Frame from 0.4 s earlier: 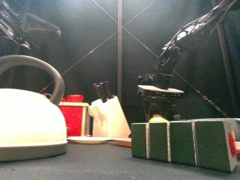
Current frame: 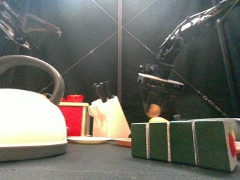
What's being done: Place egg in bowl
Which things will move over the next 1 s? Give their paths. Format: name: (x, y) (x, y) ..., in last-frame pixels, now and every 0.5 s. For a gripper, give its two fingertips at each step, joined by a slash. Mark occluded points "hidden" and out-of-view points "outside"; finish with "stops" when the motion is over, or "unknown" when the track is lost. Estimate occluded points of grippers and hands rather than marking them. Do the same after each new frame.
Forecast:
brown egg: (153, 111) (175, 98) (192, 104)
right gripper: (147, 113)/(161, 112) (168, 99)/(182, 97) (185, 105)/(198, 102)

